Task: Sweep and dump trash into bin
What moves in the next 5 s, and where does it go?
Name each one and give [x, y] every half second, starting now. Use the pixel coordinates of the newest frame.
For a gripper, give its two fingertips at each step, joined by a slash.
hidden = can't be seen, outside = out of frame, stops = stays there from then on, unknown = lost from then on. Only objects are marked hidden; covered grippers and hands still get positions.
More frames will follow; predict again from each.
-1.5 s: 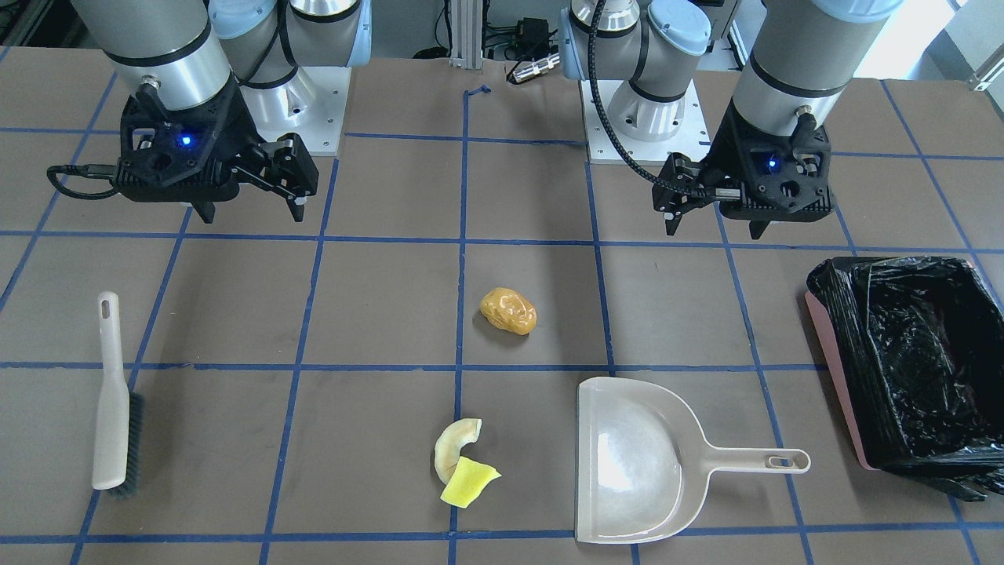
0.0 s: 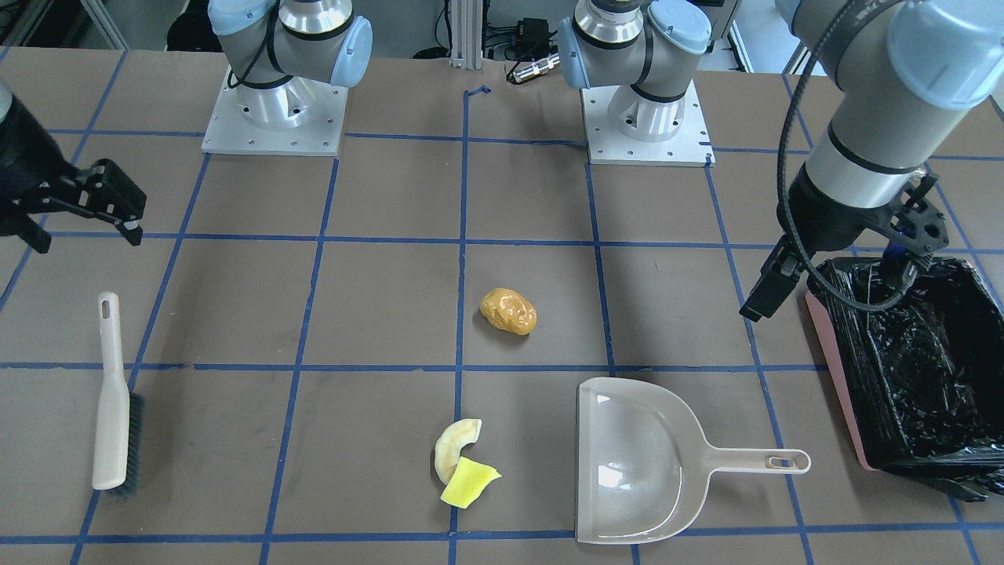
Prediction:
white hand brush: [115, 408] [115, 408] [115, 408] [115, 408] [115, 408] [116, 408] [123, 410] [140, 416] [211, 431] [303, 449] [394, 467]
white dustpan: [653, 460] [653, 460] [653, 460] [651, 462] [647, 467] [644, 473] [628, 473] [596, 466] [584, 465] stops
robot's left gripper: [772, 268]/[748, 320] [760, 340]/[762, 402] [763, 409]/[774, 474] [771, 432]/[784, 498] [766, 438]/[779, 501] [761, 462]/[767, 491] [758, 466]/[763, 489] [720, 459]/[723, 483] [694, 460]/[696, 484] stops
robot's right gripper: [131, 247]/[46, 255] [114, 298]/[36, 315] [134, 334]/[65, 352] [129, 319]/[63, 336] [139, 309]/[86, 324] [142, 309]/[96, 323] [127, 313]/[108, 318] [140, 315]/[120, 319] [236, 315]/[216, 316] [337, 332]/[319, 332] [412, 359]/[394, 358]

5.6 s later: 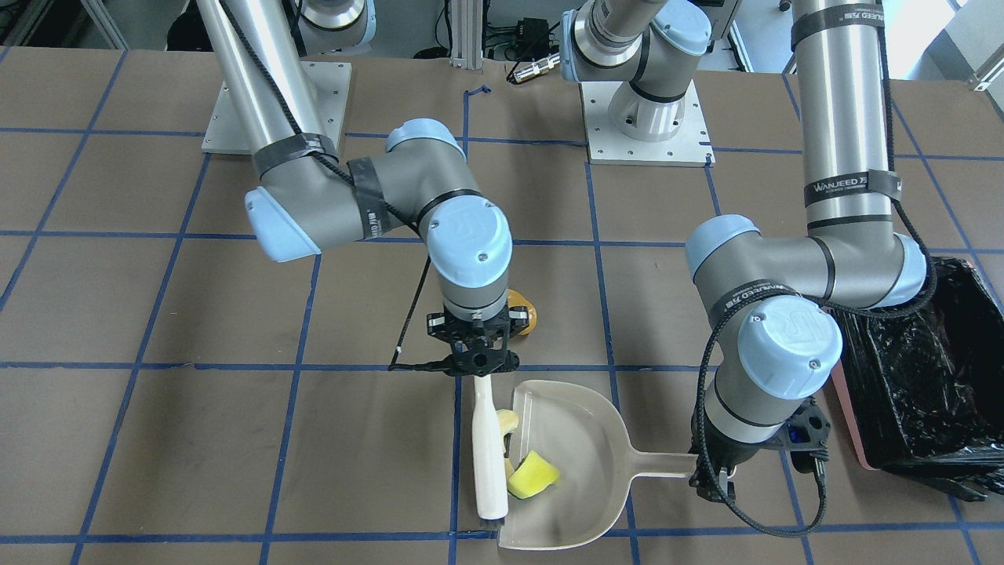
white hand brush: [488, 444] [493, 422] [485, 397] [453, 367] [420, 337] [429, 317] [447, 299] [470, 302] [497, 318] [509, 336] [519, 354]
white dustpan: [576, 465] [576, 462] [579, 448] [591, 410] [602, 373] [599, 359] [594, 350] [591, 348] [591, 350] [586, 349] [581, 348]
golden-brown potato: [508, 311] [508, 311] [508, 311] [508, 311] [508, 311] [508, 311] [508, 311] [520, 314] [541, 321] [556, 314] [570, 305]
pale curved pastry: [500, 439] [541, 451] [571, 447] [583, 410] [594, 374] [590, 359] [582, 349] stops
yellow sponge piece: [533, 476] [558, 489] [577, 485] [587, 447] [597, 409] [595, 393] [589, 383] [587, 380] [588, 384] [583, 382] [578, 378]
robot's left gripper: [693, 461]/[695, 484] [693, 461]/[695, 484] [708, 456]/[707, 479] [727, 414]/[724, 435] [711, 373]/[710, 392] [697, 355]/[697, 372] [697, 353]/[697, 370] [699, 353]/[699, 371] [698, 354]/[698, 372] [693, 355]/[694, 373] [686, 351]/[686, 368]
robot's right gripper: [507, 335]/[490, 336] [538, 317]/[521, 319] [462, 237]/[442, 238] [430, 199]/[409, 201] [430, 214]/[411, 213] [464, 206]/[448, 200] [503, 222]/[490, 213] [526, 216]/[513, 208] [549, 230]/[535, 224] [581, 259]/[566, 253] [565, 266]/[549, 261]

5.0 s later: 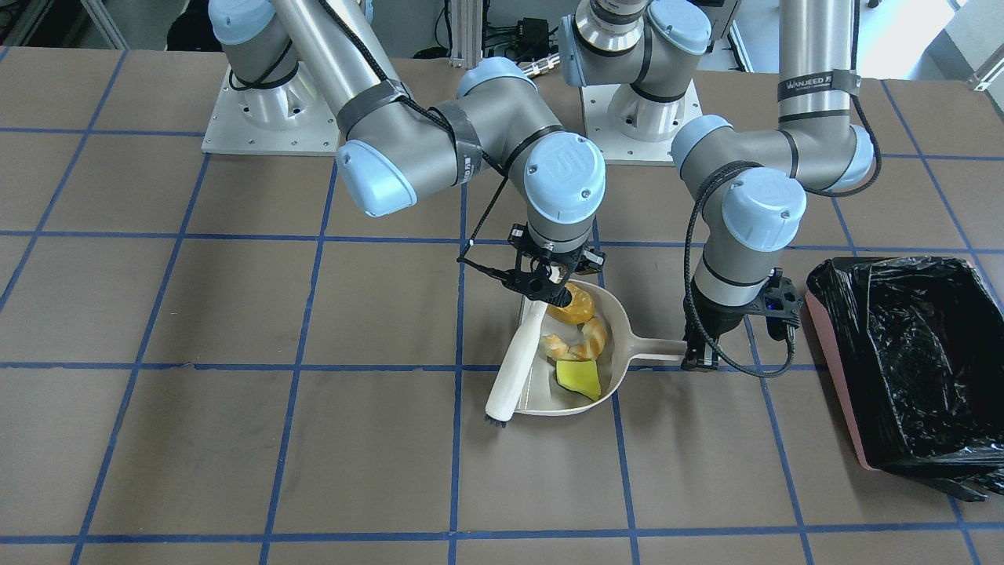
white hand brush: [519, 355] [409, 402] [301, 447] [210, 444] [125, 441] [105, 437] [93, 434] [96, 432] [99, 427] [102, 422] [105, 418]
white dustpan: [580, 348] [592, 346] [608, 343] [738, 319] [862, 298] [930, 314] [975, 332] [988, 355] [993, 367] [999, 379] [1002, 392]
golden-brown potato: [571, 304] [581, 296] [595, 288] [728, 267] [855, 250] [929, 270] [977, 292] [988, 314] [970, 324] [952, 333] [935, 343]
pale curved pastry: [577, 344] [589, 342] [605, 340] [731, 317] [853, 298] [924, 315] [970, 331] [979, 347] [979, 350] stops
yellow sponge piece: [577, 378] [591, 381] [609, 382] [737, 359] [860, 338] [932, 351] [979, 364] [991, 380] [988, 375] [984, 371] [981, 366]
robot's left gripper: [685, 350]/[686, 368] [682, 343]/[682, 363] [732, 354]/[734, 376] [871, 349]/[877, 372] outside outside outside outside outside outside outside
robot's right gripper: [562, 266]/[546, 261] [480, 282]/[462, 279] [337, 331]/[317, 330] [240, 342]/[220, 341] [158, 335]/[139, 335] [130, 337]/[110, 338] [122, 336]/[103, 336] [127, 334]/[108, 334] [131, 333]/[110, 333] [143, 331]/[94, 331] [118, 304]/[52, 304]

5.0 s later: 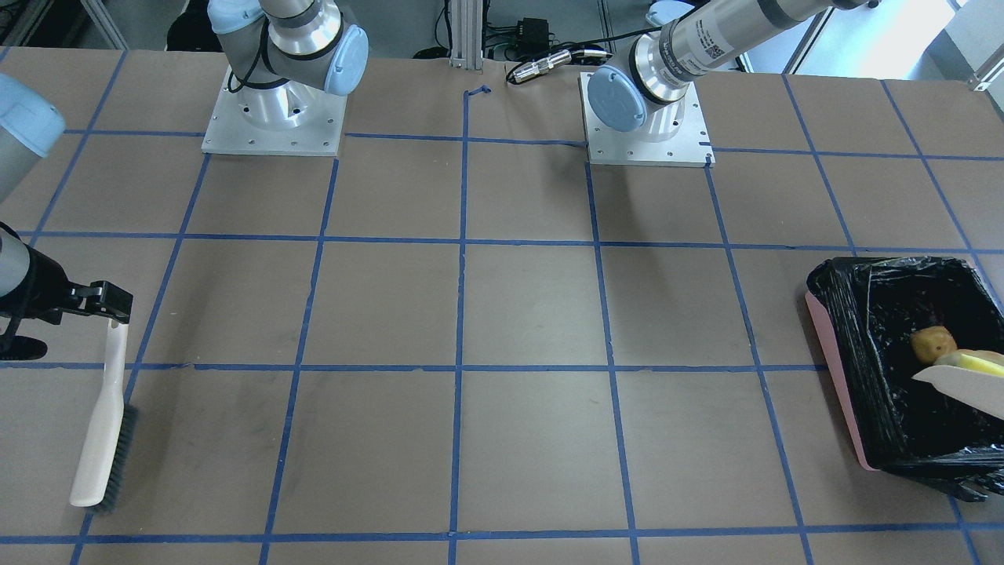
white dustpan: [1002, 392] [1002, 378] [1000, 364] [984, 356] [918, 367] [853, 379] [788, 394] [729, 430] [694, 450] [667, 464] [646, 473]
yellow sponge piece: [981, 366] [958, 391] [936, 416] [918, 436] stops
robot's left gripper: outside outside outside outside outside outside [955, 424]/[957, 446] [860, 433]/[866, 457] [814, 455]/[821, 478] [770, 465]/[778, 489] [764, 460]/[771, 483]
robot's right gripper: [115, 299]/[47, 299] [70, 224]/outside [207, 198]/[118, 195] [280, 193]/[191, 191] [292, 213]/[207, 212] [300, 213]/[214, 218] [306, 202]/[218, 213] [288, 178]/[199, 186] stops

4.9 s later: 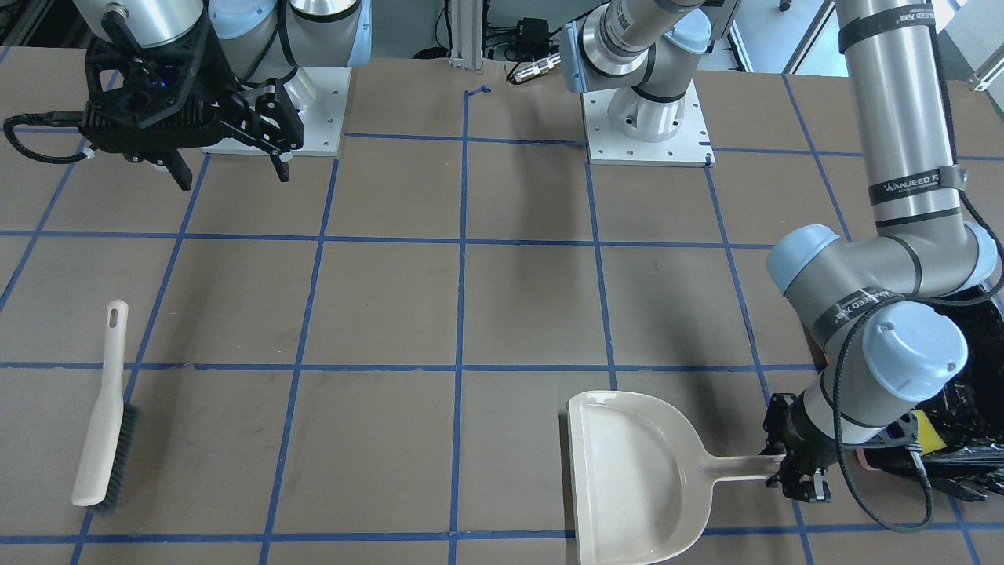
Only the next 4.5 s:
white dustpan: [646, 476] [646, 465] [648, 458] [651, 457] [657, 453] [663, 446] stops
robot's left gripper: [764, 462]/[771, 485] [763, 456]/[769, 479] [762, 453]/[767, 475] [766, 452]/[771, 474] [762, 444]/[766, 466] [780, 435]/[785, 459] [781, 435]/[785, 465] [791, 424]/[766, 473] [757, 371]/[699, 395] [714, 320]/[641, 332]

